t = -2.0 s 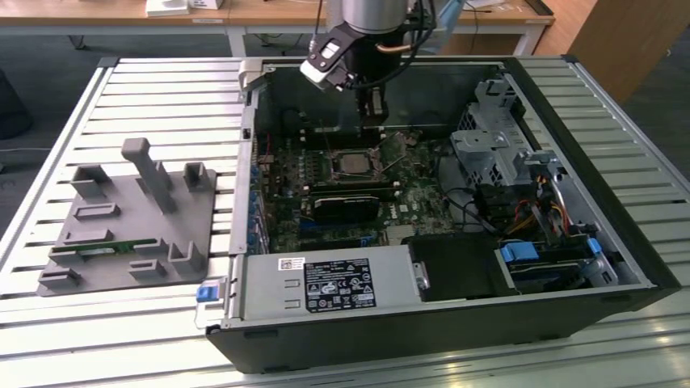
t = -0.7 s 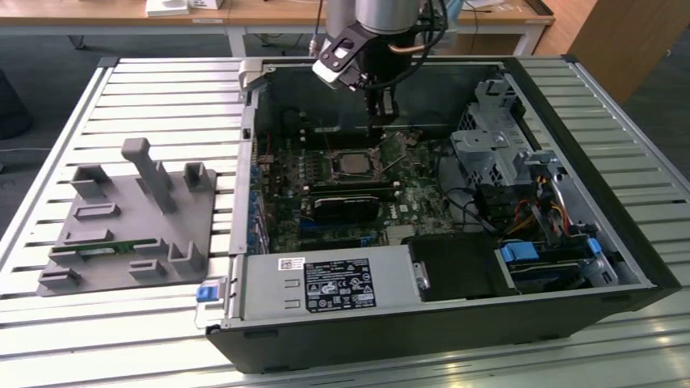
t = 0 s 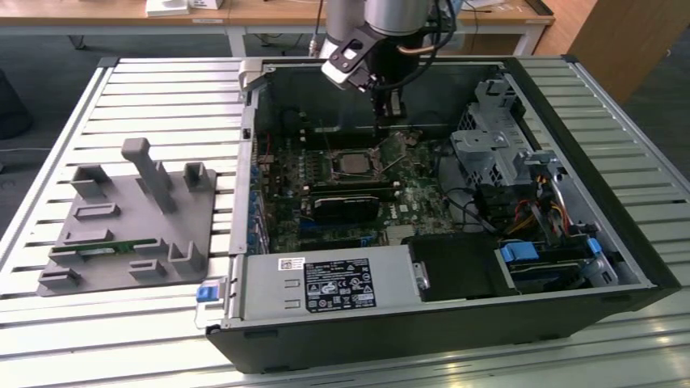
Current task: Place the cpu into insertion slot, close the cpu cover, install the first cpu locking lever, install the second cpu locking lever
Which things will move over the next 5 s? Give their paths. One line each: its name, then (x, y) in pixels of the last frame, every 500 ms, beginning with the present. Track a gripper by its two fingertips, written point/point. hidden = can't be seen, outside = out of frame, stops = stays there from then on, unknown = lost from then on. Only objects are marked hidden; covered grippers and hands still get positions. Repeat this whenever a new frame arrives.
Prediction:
gripper: (380, 146)/(380, 146) (384, 146)/(384, 146) (388, 146)/(388, 146) (390, 146)/(390, 146) (392, 146)/(392, 146) (394, 146)/(394, 146) (396, 146)/(396, 146) (397, 146)/(397, 146) (399, 146)/(399, 146) stops

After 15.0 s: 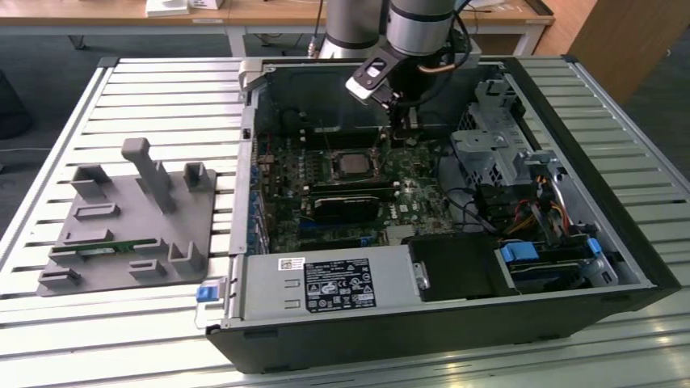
gripper: (394, 155)/(394, 155) (393, 156)/(393, 155) (392, 156)/(392, 155) (391, 156)/(391, 156) (390, 156)/(390, 156) (389, 156)/(389, 156) (388, 156)/(388, 156) (387, 156)/(387, 156) (385, 157)/(385, 156) (383, 157)/(383, 157) (380, 158)/(380, 158)

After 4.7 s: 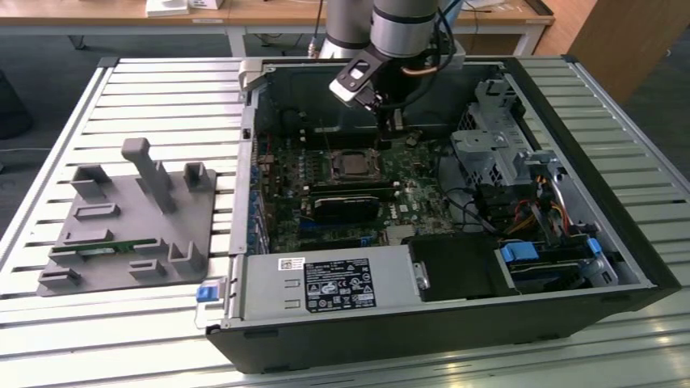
metal cpu locking lever: (376, 155) (374, 155) (371, 156) (368, 157) (366, 158) (364, 160) (362, 162) (361, 164) stops
gripper: (381, 157)/(381, 157) (378, 158)/(378, 158) (372, 160)/(372, 160) (364, 161)/(364, 161) (359, 163)/(359, 162) (355, 165)/(355, 164) (349, 166)/(349, 166) (346, 169)/(346, 168) stops

